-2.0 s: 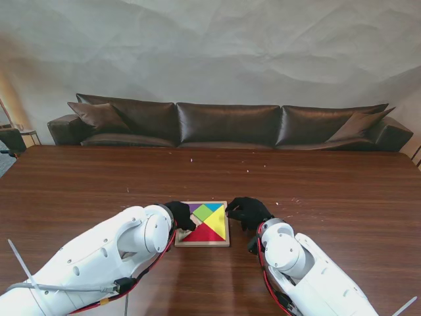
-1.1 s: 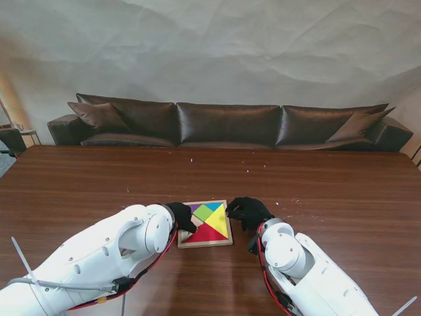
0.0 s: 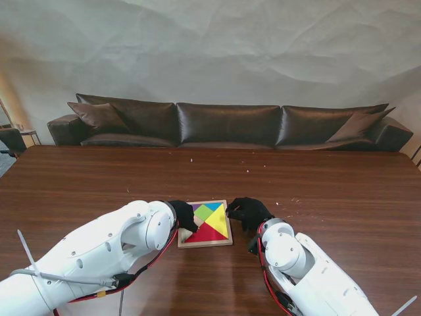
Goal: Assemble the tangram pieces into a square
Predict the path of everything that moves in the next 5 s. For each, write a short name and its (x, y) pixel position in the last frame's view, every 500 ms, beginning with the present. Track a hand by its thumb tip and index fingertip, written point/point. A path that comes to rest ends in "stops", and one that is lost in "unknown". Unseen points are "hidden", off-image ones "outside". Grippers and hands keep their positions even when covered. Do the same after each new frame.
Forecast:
left black-gloved robot hand: (197, 229)/(193, 215) (193, 230)/(189, 215) (187, 224)/(184, 211) (182, 218)/(179, 206) (146, 223)/(141, 209) (123, 235)/(118, 217) (122, 241)/(120, 221) (124, 244)/(123, 221) (125, 241)/(127, 217) (125, 240)/(130, 219) (124, 240)/(130, 221)

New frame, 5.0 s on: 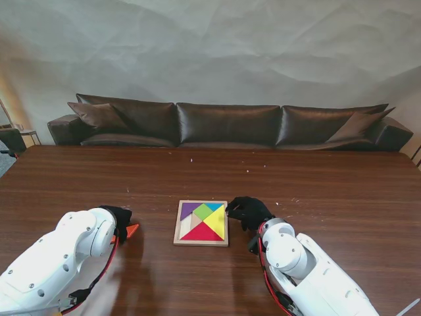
orange parallelogram piece: (124, 232) (122, 230) (120, 230) (118, 231) (116, 231) (116, 231) (118, 234) (120, 235) (124, 235) (129, 235) (151, 224)
left black-gloved robot hand: (124, 240)/(130, 221) (122, 237)/(127, 218) (119, 236)/(125, 218) (116, 238)/(122, 220) (112, 240)/(118, 221) (112, 240)/(117, 221) (113, 240)/(119, 225) (112, 241)/(120, 226) (117, 241)/(124, 227) (124, 243)/(128, 228) (148, 233)/(151, 218)

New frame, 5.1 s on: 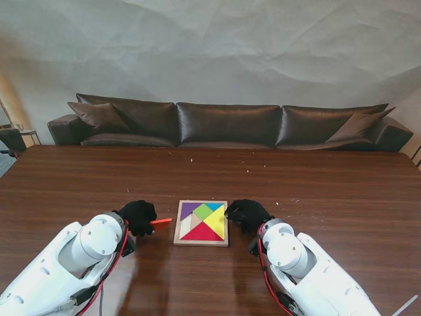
orange parallelogram piece: (155, 222) (177, 212) (185, 213) (188, 212) (190, 210) (193, 210) (194, 213) (193, 215) (195, 217) stops
left black-gloved robot hand: (152, 232)/(155, 217) (171, 221)/(174, 207) (179, 219)/(181, 205) (182, 217)/(185, 204) (185, 216)/(187, 203) (187, 215)/(189, 202) (188, 218)/(190, 205) (187, 221)/(188, 208) (187, 223)/(188, 209) (187, 224)/(187, 209) (187, 218)/(185, 206)

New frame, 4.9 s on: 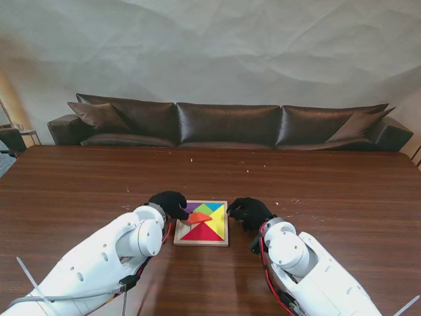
left black-gloved robot hand: (187, 218)/(185, 206) (187, 219)/(184, 208) (187, 220)/(181, 211) (184, 226)/(178, 216) (186, 229)/(179, 219) (189, 221)/(185, 213) (191, 226)/(187, 217) (197, 220)/(194, 212) (202, 216)/(200, 209) (206, 217)/(208, 209) (206, 217)/(209, 209)

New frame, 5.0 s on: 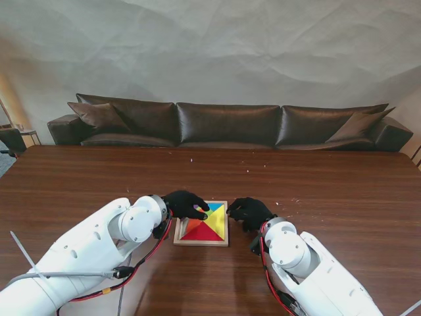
orange parallelogram piece: (195, 220) (194, 221) (191, 223) (189, 225) stops
left black-gloved robot hand: (206, 217)/(209, 209) (205, 221)/(207, 213) (199, 224)/(201, 217) (197, 226)/(200, 219) (193, 226)/(197, 219) (188, 222)/(192, 214) (183, 222)/(187, 215) (183, 222)/(186, 214) (186, 219)/(190, 210) (192, 222)/(194, 215) (193, 225)/(196, 220)

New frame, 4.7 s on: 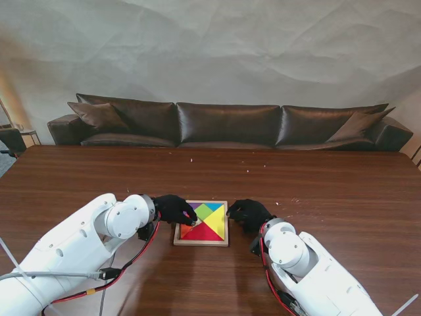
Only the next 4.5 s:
left black-gloved robot hand: (194, 224)/(196, 219) (193, 225)/(195, 221) (194, 227)/(197, 222) (195, 227)/(199, 222) (194, 225)/(199, 217) (193, 225)/(197, 217) (194, 228)/(199, 221) (195, 227)/(200, 220) (190, 225)/(194, 216) (185, 212)/(189, 202)

